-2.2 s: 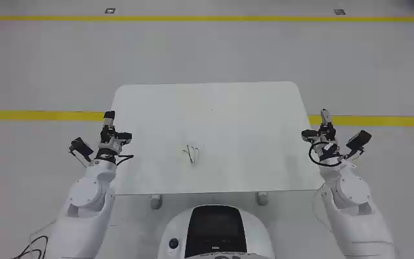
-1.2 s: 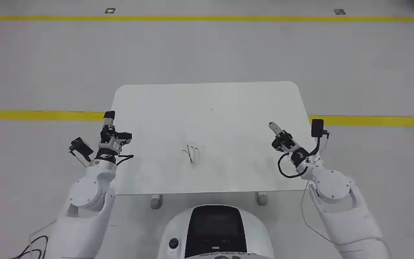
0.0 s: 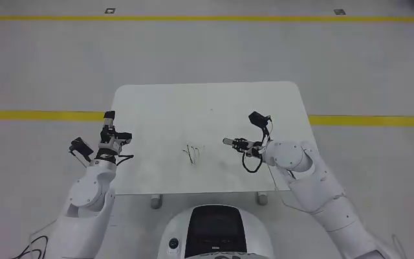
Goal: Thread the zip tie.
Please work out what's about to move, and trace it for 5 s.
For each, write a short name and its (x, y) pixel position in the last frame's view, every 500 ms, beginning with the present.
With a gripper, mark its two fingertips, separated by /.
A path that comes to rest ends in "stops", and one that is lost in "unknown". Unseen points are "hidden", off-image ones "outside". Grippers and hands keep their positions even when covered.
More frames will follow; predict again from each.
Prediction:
robot's right gripper: (222, 140)/(245, 149) (195, 141)/(224, 139) (180, 150)/(210, 144) (178, 149)/(208, 142) (175, 149)/(205, 135) (169, 153)/(200, 141) (170, 156)/(200, 143) (166, 154)/(196, 141) (181, 151)/(190, 147) (187, 156)/(188, 155) (187, 160)/(190, 158)

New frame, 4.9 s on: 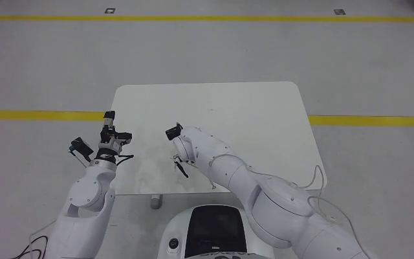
robot's right gripper: (188, 159)/(189, 158) (187, 160)/(190, 159) (185, 160)/(191, 157) (186, 161)/(192, 157) (186, 163)/(192, 160) (187, 162)/(191, 160) (189, 161)/(189, 160) (187, 156)/(187, 156) (184, 148)/(184, 148) (180, 140)/(180, 140) (177, 139)/(177, 139)

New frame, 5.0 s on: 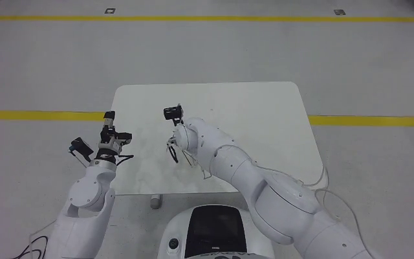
black zip tie: (181, 144) (179, 137) (174, 136) (176, 132) (177, 128) (179, 123) (181, 118) (183, 113) (182, 117) (185, 120) (188, 120)
robot's left gripper: (126, 134)/(110, 112) (126, 134)/(110, 112) (126, 134)/(110, 112) (126, 134)/(110, 112) (126, 134)/(110, 112) (126, 134)/(110, 112) (126, 134)/(110, 112) (126, 134)/(110, 112) (126, 134)/(110, 112) (126, 134)/(110, 112) (126, 123)/(132, 115)
robot's right gripper: (177, 139)/(177, 139) (177, 133)/(177, 133) (173, 135)/(174, 135) (167, 137)/(168, 137) (171, 130)/(171, 131) (179, 123)/(179, 124) (179, 122)/(178, 123) (182, 112)/(182, 112) (181, 116)/(181, 116) (184, 119)/(184, 119) (187, 119)/(187, 120)

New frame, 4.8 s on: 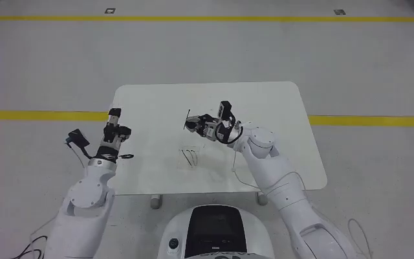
black zip tie: (186, 119) (190, 121) (193, 122) (191, 124) (187, 124) (182, 125) (179, 124) (178, 124) (176, 125) (174, 126) (173, 127)
robot's left gripper: (124, 128)/(117, 109) (136, 122)/(156, 125) (138, 120)/(171, 138) (141, 125)/(171, 153) (157, 118)/(175, 155) (156, 122)/(171, 158) (159, 119)/(173, 154) (163, 121)/(173, 150) (170, 135)/(170, 135) stops
robot's right gripper: (186, 118)/(186, 119) (186, 122)/(186, 122) (192, 121)/(192, 122) (189, 124)/(189, 124) (187, 122)/(187, 123) (183, 122)/(184, 123) (177, 123)/(177, 123) (178, 122)/(178, 123) (176, 124)/(176, 124) (174, 125)/(174, 125) (173, 126)/(173, 126)

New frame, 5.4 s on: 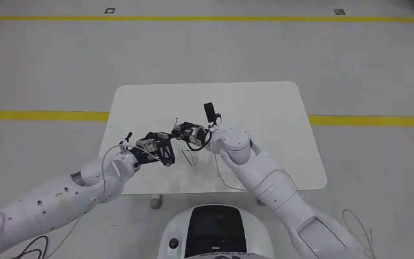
black zip tie: (173, 128) (172, 129) (172, 130) (172, 130) (172, 130) (172, 130) (160, 116) (157, 108) (164, 110) (166, 110) (171, 109)
robot's left gripper: (170, 134)/(170, 134) (169, 133)/(169, 133) (167, 132)/(167, 133) (168, 132)/(168, 133) (168, 132)/(168, 133) (168, 132)/(168, 133) (154, 116)/(154, 116) (149, 105)/(149, 105) (158, 111)/(158, 111) (160, 111)/(160, 111) (165, 108)/(166, 108)
robot's right gripper: (173, 127)/(173, 128) (172, 127)/(173, 128) (173, 114)/(184, 139) (178, 112)/(189, 138) (178, 112)/(189, 138) (178, 112)/(189, 138) (178, 112)/(189, 138) (178, 112)/(189, 138) (178, 112)/(189, 138) (178, 112)/(189, 138) (189, 108)/(195, 135)

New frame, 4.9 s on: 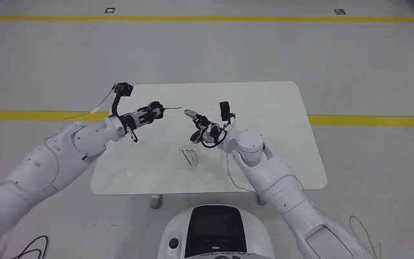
black zip tie: (170, 108) (176, 111) (173, 120) (171, 124) (169, 131) (172, 131) (173, 136) (173, 141) stops
robot's left gripper: (164, 108)/(164, 108) (168, 111)/(168, 111) (163, 120)/(163, 120) (162, 124)/(162, 124) (160, 132)/(159, 132) (162, 132)/(162, 132) (164, 138)/(164, 138) stops
robot's right gripper: (186, 109)/(193, 136) (200, 105)/(204, 133) (201, 103)/(205, 130) (201, 104)/(205, 130) (187, 112)/(194, 131) (182, 115)/(189, 133) (188, 126)/(187, 143) (189, 131)/(187, 147) (184, 137)/(184, 146) (183, 139)/(183, 142) (183, 141)/(183, 141)

